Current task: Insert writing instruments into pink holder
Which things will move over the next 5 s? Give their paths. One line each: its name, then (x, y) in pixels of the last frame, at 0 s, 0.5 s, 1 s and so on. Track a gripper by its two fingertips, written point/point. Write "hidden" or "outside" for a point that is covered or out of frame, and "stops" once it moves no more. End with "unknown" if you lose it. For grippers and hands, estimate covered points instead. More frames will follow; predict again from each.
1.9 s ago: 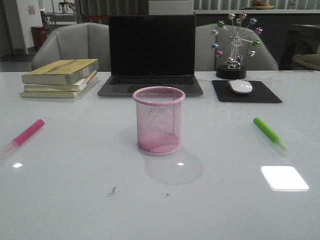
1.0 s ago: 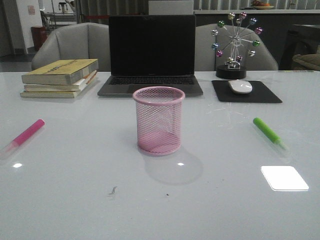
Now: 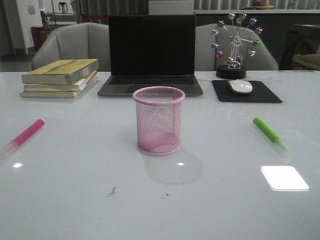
green highlighter pen: (271, 134) (271, 134) (271, 134) (271, 134) (271, 134) (271, 134) (271, 134) (271, 134) (271, 134) (270, 134) (262, 116)
robot's right gripper: outside outside outside outside (317, 67)/outside (276, 110)/(305, 109) (255, 100)/(281, 100) (259, 115)/(284, 113) (253, 131)/(277, 131) (258, 133)/(271, 133) (250, 119)/(262, 118)

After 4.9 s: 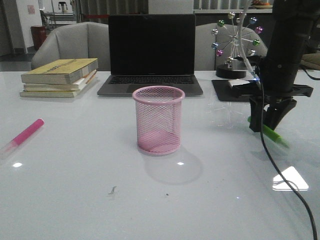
green highlighter pen: (269, 133) (243, 63) (206, 35) (171, 47) (159, 67) (158, 92) (156, 110) stops
robot's left gripper: outside outside outside outside outside outside outside outside outside outside (4, 79)/(25, 78)
robot's right gripper: (255, 131)/(267, 131) (229, 52)/(241, 52) outside/(209, 1) (156, 22)/(170, 22) (151, 60)/(164, 57) (152, 52)/(171, 49) outside outside outside stops

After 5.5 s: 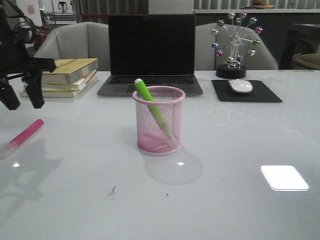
pink highlighter pen: (22, 138) (22, 138) (24, 138) (34, 122) (62, 41) (111, 5) (154, 16) (162, 59) (163, 99) (163, 104) (162, 109)
robot's left gripper: (17, 108)/(37, 106) (21, 128)/(41, 127) (30, 132)/(42, 131) (45, 122)/(54, 122) (69, 23)/(78, 23) outside outside (161, 30)/(172, 28) (161, 53)/(182, 51) outside outside

